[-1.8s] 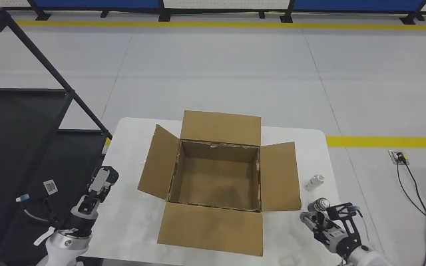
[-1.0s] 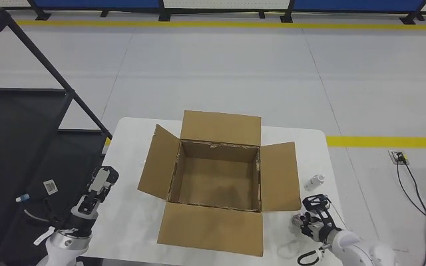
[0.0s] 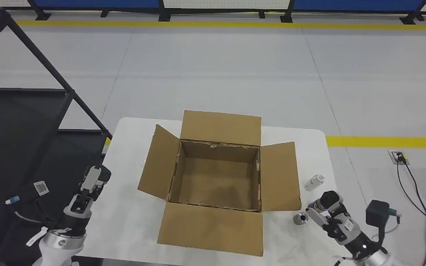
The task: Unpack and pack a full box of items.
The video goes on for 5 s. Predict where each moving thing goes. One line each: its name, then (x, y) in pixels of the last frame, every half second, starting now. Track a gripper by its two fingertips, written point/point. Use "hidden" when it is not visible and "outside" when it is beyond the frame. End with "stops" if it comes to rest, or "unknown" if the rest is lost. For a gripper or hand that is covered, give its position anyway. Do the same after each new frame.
small silver can: (300, 219) (300, 219) (300, 219) (300, 219) (300, 219) (300, 219) (300, 218) (300, 216) (310, 209) (308, 186) (258, 178)
robot's left gripper: (101, 168)/(96, 169) (77, 188)/(75, 180) (102, 184)/(107, 178) (103, 183)/(107, 178) (104, 181)/(108, 176) (109, 177)/(113, 173) (107, 177)/(109, 173) (104, 177)/(103, 174) (104, 176)/(103, 173) (97, 180)/(94, 178) (87, 187)/(79, 186)
robot's right gripper: (306, 212)/(326, 193) (308, 205)/(321, 186) (291, 208)/(302, 193) (284, 200)/(295, 187) (301, 214)/(316, 196) (289, 230)/(315, 219) (287, 225)/(313, 218) (292, 217)/(299, 216) (307, 211)/(313, 209) (320, 188)/(328, 186) (252, 178)/(259, 172)

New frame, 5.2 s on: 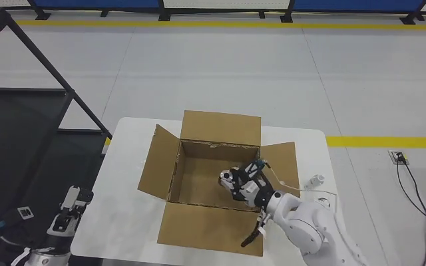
small silver can: (225, 178) (205, 173) (208, 175) stops
dark blue spray can: (318, 206) (318, 206) (318, 206) (318, 206) (318, 206) (318, 206) (322, 201) (339, 176) (287, 175) (235, 174) (226, 174)
robot's left gripper: (84, 190)/(74, 188) (78, 195)/(65, 194) (81, 191)/(69, 189) (88, 188)/(79, 185) (106, 180)/(103, 177) (113, 177)/(114, 174) (112, 178)/(113, 175) (110, 179)/(110, 176) (100, 185)/(95, 182) (94, 187)/(86, 186) (94, 186)/(86, 185)
robot's right gripper: (221, 180)/(228, 174) (200, 174)/(206, 170) (201, 177)/(213, 169) (208, 173)/(229, 158) (309, 185)/(348, 182) (306, 206)/(340, 206) (311, 199)/(329, 200) (335, 171)/(347, 172) (240, 164)/(250, 158) (215, 171)/(224, 165) (210, 175)/(232, 162)

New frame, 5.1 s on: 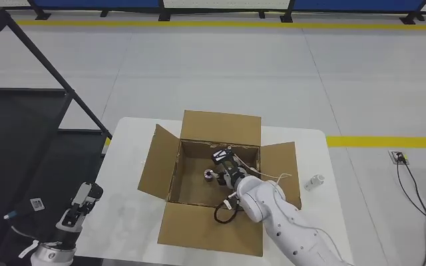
white bottle: (314, 182) (314, 182) (314, 182) (316, 181) (321, 173) (294, 171) (233, 183) (222, 188) stops
robot's left gripper: (94, 186)/(86, 185) (94, 185)/(85, 184) (109, 179)/(107, 179) (114, 180)/(115, 179) (114, 182)/(116, 181) (111, 184)/(109, 183) (101, 188)/(96, 186) (95, 188)/(86, 186) (94, 185)/(86, 183) (101, 182)/(94, 180) (133, 177)/(139, 175)
robot's right gripper: (209, 176)/(235, 160) (266, 154)/(305, 148) (310, 180)/(345, 186) (303, 177)/(328, 181) (329, 164)/(336, 165) (277, 171)/(286, 167) (215, 184)/(221, 179) (214, 185)/(220, 180) (211, 192)/(225, 180) (211, 192)/(233, 173) (260, 189)/(289, 166)

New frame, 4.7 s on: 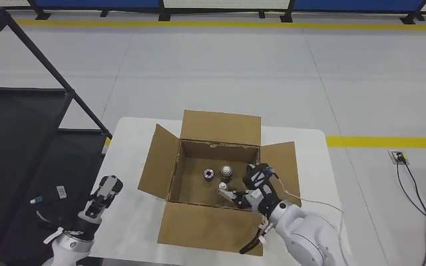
robot's left gripper: (114, 179)/(112, 178) (144, 177)/(153, 176) (167, 180)/(183, 186) (181, 180)/(200, 186) (180, 183)/(199, 186) (183, 183)/(202, 185) (184, 183)/(203, 185) (143, 181)/(152, 182) (146, 219)/(153, 227) (167, 234)/(168, 244) (171, 230)/(168, 243)
robot's right gripper: (217, 194)/(248, 168) (294, 189)/(319, 173) (284, 197)/(294, 179) (263, 203)/(260, 176) (236, 197)/(238, 173) (222, 206)/(231, 178) (224, 203)/(233, 175) (227, 201)/(235, 173) (257, 142)/(269, 135) (257, 128)/(267, 131) (250, 128)/(258, 130)

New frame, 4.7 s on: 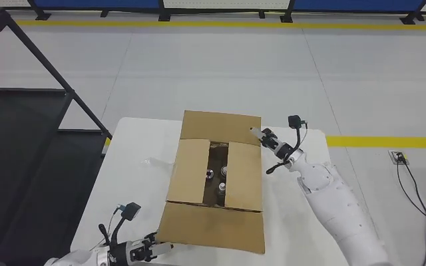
robot's left gripper: (171, 234)/(170, 247) (169, 215)/(165, 221) (174, 195)/(179, 197) (180, 187)/(189, 188) (181, 184)/(191, 184) (183, 180)/(196, 179) (187, 175)/(204, 174) (188, 172)/(206, 171) (129, 170)/(133, 158) (131, 177)/(130, 156) (156, 177)/(151, 151)
robot's right gripper: (251, 129)/(262, 132) (253, 126)/(258, 127) (253, 132)/(254, 127) (251, 132)/(253, 128) (248, 133)/(247, 138) (235, 137)/(241, 152) (224, 144)/(234, 158) (223, 159)/(233, 170) (224, 159)/(234, 169) (223, 160)/(233, 169) (222, 164)/(233, 172)

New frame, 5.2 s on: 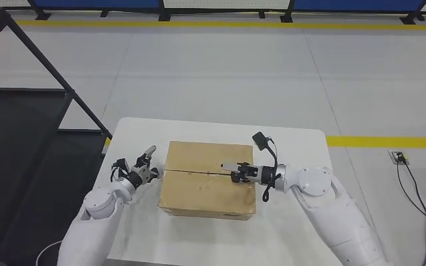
strip of clear tape: (156, 164) (154, 161) (149, 159) (146, 158) (149, 162) (147, 162) (141, 157) (126, 152) (128, 145) (128, 139) (133, 134)
robot's left gripper: (161, 172)/(154, 145) (161, 159)/(146, 135) (149, 155)/(130, 135) (142, 153)/(119, 134) (148, 173)/(132, 151) (157, 169)/(144, 144) (151, 157)/(133, 135) (138, 155)/(113, 136) (143, 150)/(120, 129) (140, 145)/(113, 128) (145, 142)/(120, 125)

